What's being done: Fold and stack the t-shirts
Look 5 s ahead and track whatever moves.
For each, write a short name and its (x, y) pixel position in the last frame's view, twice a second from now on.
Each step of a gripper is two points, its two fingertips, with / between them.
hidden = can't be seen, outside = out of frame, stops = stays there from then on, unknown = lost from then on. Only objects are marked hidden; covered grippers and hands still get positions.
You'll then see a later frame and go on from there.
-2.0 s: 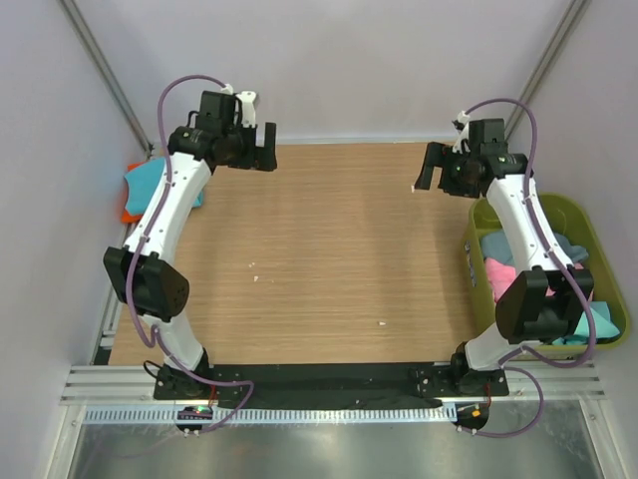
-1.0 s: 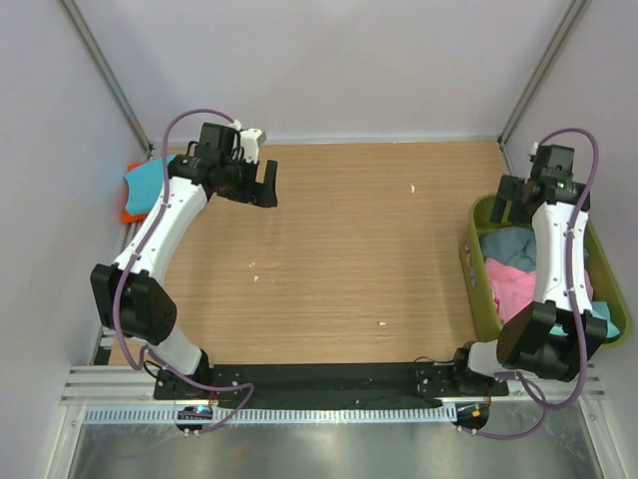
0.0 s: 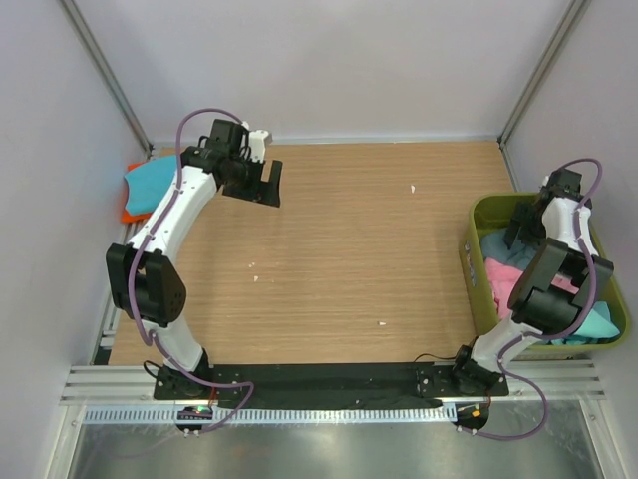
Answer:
grey-blue t-shirt: (528, 250) (517, 240) (475, 205) (432, 173) (348, 215) (299, 247) (311, 247) stops
robot's left gripper: (251, 198)/(279, 204) (249, 202)/(278, 209) (243, 197)/(273, 204) (211, 182)/(245, 188) (195, 191)/(230, 194) (208, 199)/(240, 205) (228, 280)/(238, 306) (232, 287)/(238, 310) (239, 297)/(243, 316) (242, 307)/(242, 307) (243, 302)/(246, 319)
robot's right gripper: (511, 248)/(542, 259) (529, 235)/(529, 235) (506, 119)/(506, 119) (364, 87)/(364, 87) (342, 75)/(342, 75) (419, 176)/(419, 176) (426, 187)/(426, 187) (422, 182)/(422, 182) (428, 179)/(428, 179) (431, 177)/(431, 177) (438, 179)/(438, 179)

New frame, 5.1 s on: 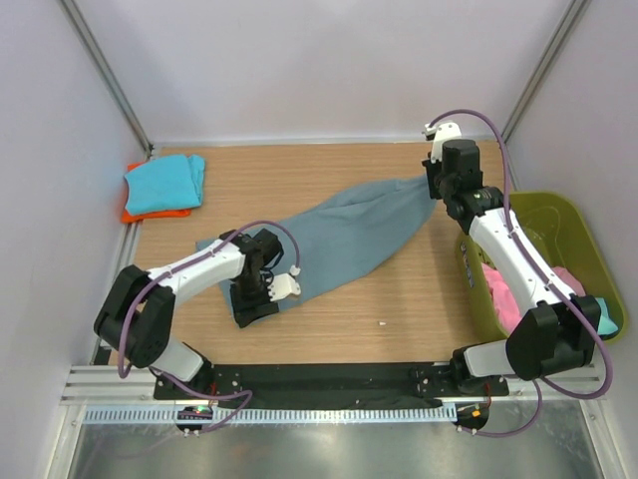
grey-blue t-shirt: (314, 249) (314, 249) (317, 247) (335, 254) (354, 261) (324, 236) (321, 234) stops
robot's left gripper: (241, 309)/(244, 326) (239, 318)/(242, 327) (242, 316)/(242, 316) (233, 269)/(233, 269) (213, 224)/(213, 224) (203, 156)/(217, 170) (205, 190)/(225, 205) (217, 202)/(235, 215) (216, 212)/(234, 225) stops
robot's right gripper: (438, 179)/(438, 179) (438, 179)/(438, 179) (443, 181)/(443, 181) (442, 178)/(442, 178) (454, 153)/(454, 153) (396, 156)/(420, 149) (413, 203)/(432, 190) (420, 291)/(422, 275) (420, 299)/(420, 281) (421, 297)/(421, 282) (419, 278)/(419, 277)

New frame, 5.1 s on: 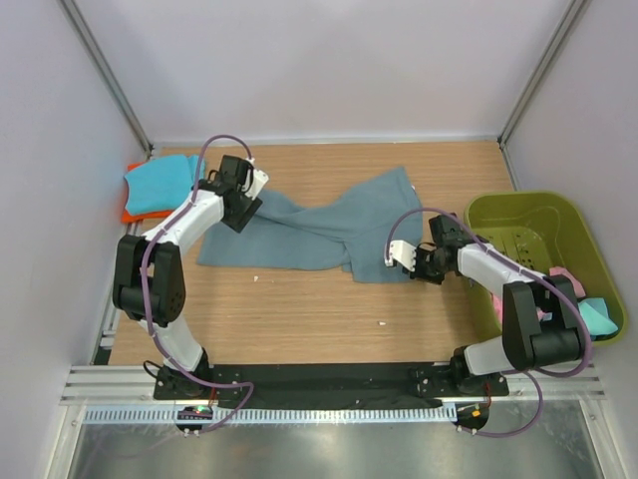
grey-blue t-shirt: (320, 233) (317, 230) (316, 229) (316, 229) (316, 229) (316, 229) (315, 228) (318, 220) (325, 205) (322, 201) (337, 213)
robot's left gripper: (218, 214)/(236, 226) (209, 205)/(228, 217) (222, 196)/(233, 199) (224, 209)/(234, 211) (220, 208)/(229, 210) (225, 209)/(228, 210) (222, 204)/(226, 205) (225, 205)/(225, 205) (197, 156)/(197, 156) (169, 145)/(169, 145) (95, 151)/(95, 151)
robot's right gripper: (419, 277)/(419, 277) (424, 224)/(424, 223) (420, 223)/(420, 223) (420, 223)/(420, 223) (421, 223)/(421, 222) (421, 221)/(421, 221) (422, 221)/(422, 221) (423, 220)/(423, 220) (495, 122)/(495, 122) (509, 108)/(509, 108) (598, 122)/(598, 122)

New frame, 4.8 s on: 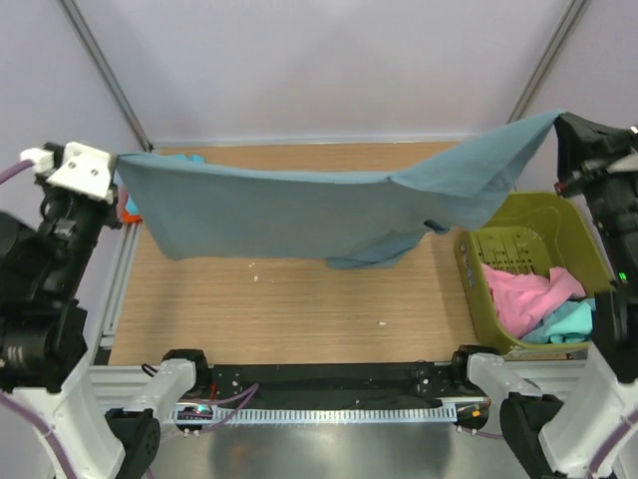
grey-blue t-shirt: (331, 203) (351, 236) (342, 235) (331, 245) (320, 255) (316, 253) (313, 251) (312, 251) (312, 262) (311, 266) (311, 268)
robot's left gripper: (116, 152)/(116, 152) (62, 139)/(62, 139) (172, 114)/(172, 114) (220, 177)/(220, 177) (220, 160)/(220, 160) (208, 161)/(208, 161) (205, 160)/(205, 160) (196, 157)/(196, 157) (198, 181)/(198, 181) (195, 189)/(195, 189) (199, 210)/(199, 210)
robot's right gripper: (562, 109)/(562, 109) outside (520, 37)/(520, 37) (428, 149)/(428, 149) (422, 132)/(422, 131) (393, 117)/(393, 117) (407, 125)/(407, 125) (418, 124)/(418, 124) (419, 171)/(419, 171) (422, 182)/(422, 181) (421, 201)/(421, 201)

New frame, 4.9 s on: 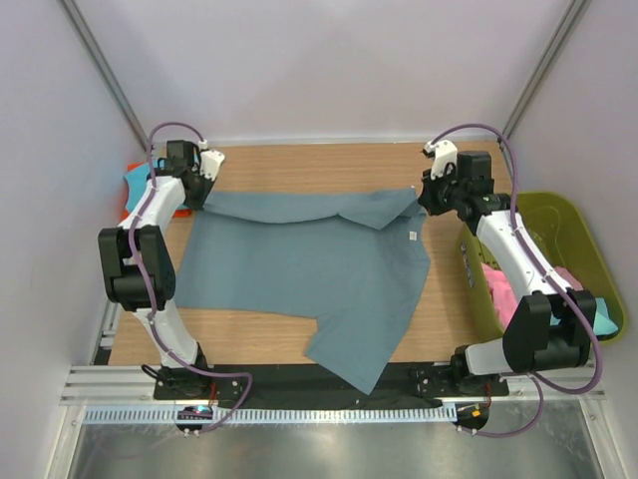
robot's left gripper: (198, 206)/(198, 206) (200, 221)/(200, 221) (199, 222)/(199, 222) (197, 223)/(197, 223) (198, 230)/(199, 230) stops
robot's right gripper: (421, 200)/(421, 200) (419, 217)/(419, 217) (419, 226)/(419, 226) (416, 221)/(416, 221) (413, 230)/(413, 230) (418, 224)/(418, 224) (419, 217)/(419, 217) (411, 199)/(427, 192) (384, 222)/(395, 220) (377, 235)/(388, 236) (374, 235)/(384, 236)

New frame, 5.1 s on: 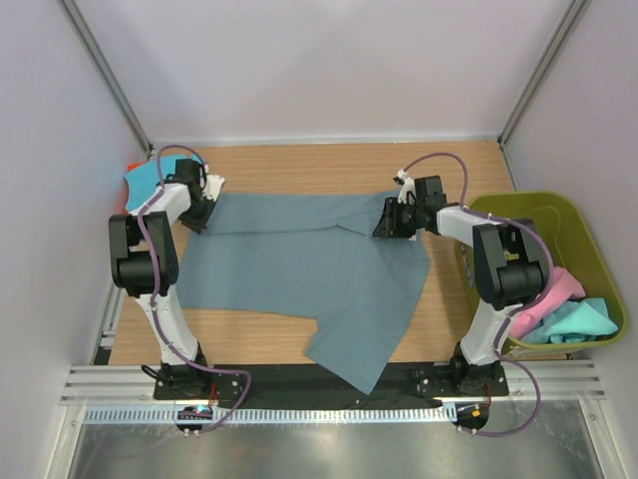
robot's right gripper: (373, 235)/(382, 235) (376, 235)/(376, 235) (370, 249)/(371, 249) (372, 221)/(387, 224) (390, 218)/(406, 221) (405, 243)/(419, 246) (409, 255)/(423, 257) (409, 252)/(422, 254) (411, 251)/(419, 252) (415, 250)/(415, 250) (411, 262)/(411, 262)

